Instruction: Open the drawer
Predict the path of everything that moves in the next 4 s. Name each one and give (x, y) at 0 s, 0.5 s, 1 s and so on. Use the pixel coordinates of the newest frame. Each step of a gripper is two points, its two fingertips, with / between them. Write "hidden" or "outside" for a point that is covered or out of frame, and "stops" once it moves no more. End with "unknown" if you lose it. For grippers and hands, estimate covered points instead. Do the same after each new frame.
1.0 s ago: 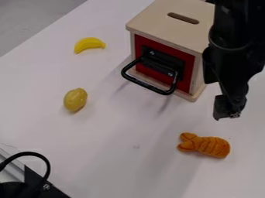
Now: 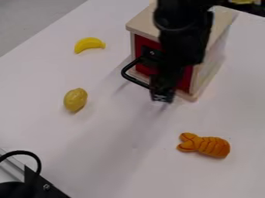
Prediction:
red wooden drawer with black handle: (170, 57) (170, 57) (170, 57) (170, 57) (169, 58) (168, 59) (161, 67) (153, 76) (146, 82)
black robot gripper: (163, 100)/(174, 72) (130, 96)/(148, 70) (126, 97)/(146, 73) (135, 101)/(151, 78) (139, 101)/(148, 86) (140, 98)/(145, 88) (129, 109)/(134, 99) (115, 120)/(121, 110) (104, 127)/(110, 117)

